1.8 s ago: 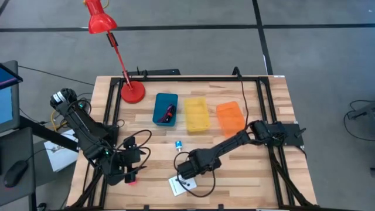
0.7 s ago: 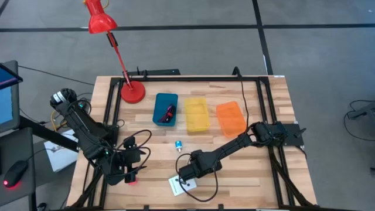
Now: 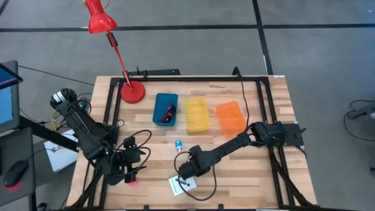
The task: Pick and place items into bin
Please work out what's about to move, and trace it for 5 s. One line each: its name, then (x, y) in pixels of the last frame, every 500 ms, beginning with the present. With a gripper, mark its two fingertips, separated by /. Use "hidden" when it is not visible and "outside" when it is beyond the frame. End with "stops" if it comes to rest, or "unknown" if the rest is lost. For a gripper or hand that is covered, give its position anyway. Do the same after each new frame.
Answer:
robot's right gripper: (197, 164)/(203, 161) (194, 146)/(201, 144) (194, 120)/(201, 118) (194, 115)/(201, 113) (194, 120)/(200, 119) (195, 123)/(201, 122) (193, 125)/(200, 123) (191, 123)/(199, 120) (185, 123)/(192, 120) (179, 140)/(187, 138) (173, 144)/(181, 143)

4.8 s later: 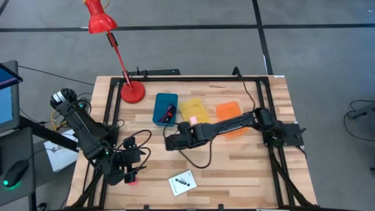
robot's right gripper: (174, 142)/(182, 141) (173, 144)/(181, 143) (172, 147)/(180, 146) (171, 145)/(179, 143) (168, 148)/(175, 143) (167, 155)/(169, 146) (171, 151)/(172, 142) (172, 149)/(173, 141) (173, 150)/(174, 142) (172, 150)/(173, 142) (172, 145)/(173, 141)

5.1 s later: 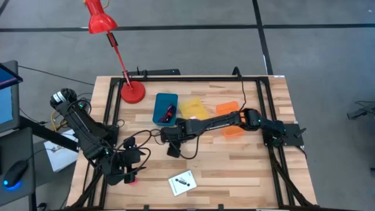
pale pink cube: (193, 120) hidden hidden hidden hidden hidden (200, 122) stops
robot's right gripper: (173, 143)/(174, 138) (187, 122)/(190, 117) (191, 116)/(195, 112) (188, 119)/(192, 116) (188, 121)/(193, 117) (189, 121)/(193, 118) (187, 121)/(192, 116) (186, 116)/(192, 111) (177, 148)/(181, 141) (179, 160)/(182, 151) (180, 160)/(183, 151)

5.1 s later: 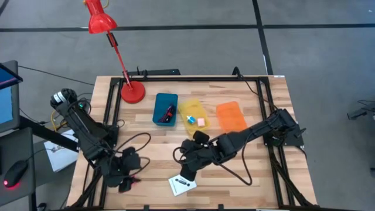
hot pink cube: (132, 181) (132, 181) (133, 181) (134, 180) (133, 179) (133, 178) hidden (193, 119) (196, 117) (199, 117) hidden
robot's left gripper: (142, 168)/(142, 180) (134, 179)/(134, 190) (131, 174)/(132, 185) (132, 172)/(134, 183) (131, 173)/(134, 183) (134, 176)/(135, 181) (169, 138)/(171, 144) (196, 118)/(197, 123) (197, 116)/(199, 121) (199, 113)/(202, 120) (198, 119)/(199, 128)
robot's right gripper: (180, 160)/(183, 151) (180, 158)/(183, 149) (180, 158)/(183, 149) (179, 157)/(183, 148) (180, 157)/(184, 148) (183, 158)/(186, 149) (199, 147)/(203, 137) (202, 139)/(206, 129) stops

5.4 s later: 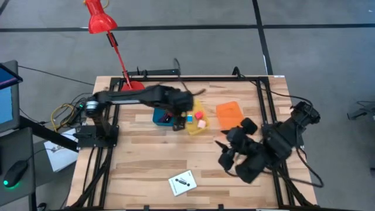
robot's left gripper: (184, 110)/(185, 120) (152, 114)/(155, 125) (149, 143)/(151, 153) (163, 170)/(161, 177) (171, 181)/(168, 187) (174, 183)/(172, 188) (173, 186)/(173, 186) stops
robot's right gripper: (215, 141)/(220, 132) (214, 160)/(220, 151) (202, 169)/(208, 162) (195, 181)/(201, 174) (192, 182)/(198, 175) (200, 183)/(206, 176) (200, 182)/(206, 176) (195, 187)/(201, 181) (197, 188)/(203, 181) (204, 181)/(209, 173) (208, 170)/(212, 163)

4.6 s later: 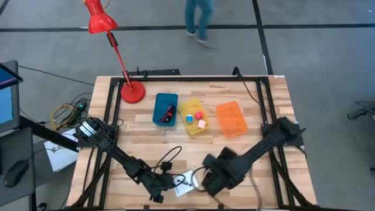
robot's left gripper: (173, 185)/(173, 185) (173, 184)/(173, 184) (173, 184)/(173, 184) (173, 184)/(173, 184) (173, 184)/(173, 184) (174, 184)/(174, 184) (173, 184)/(173, 184) (173, 184)/(173, 184) (174, 184)/(174, 184) (174, 185)/(174, 185) (162, 165)/(162, 165)
robot's right gripper: (209, 174)/(214, 166) (205, 169)/(209, 164) (198, 180)/(199, 178) (196, 179)/(200, 177) (197, 178)/(202, 176) (191, 183)/(196, 180) (187, 187)/(191, 184) (184, 189)/(187, 185) (186, 184)/(189, 181) (186, 182)/(187, 181) (184, 174)/(185, 173)

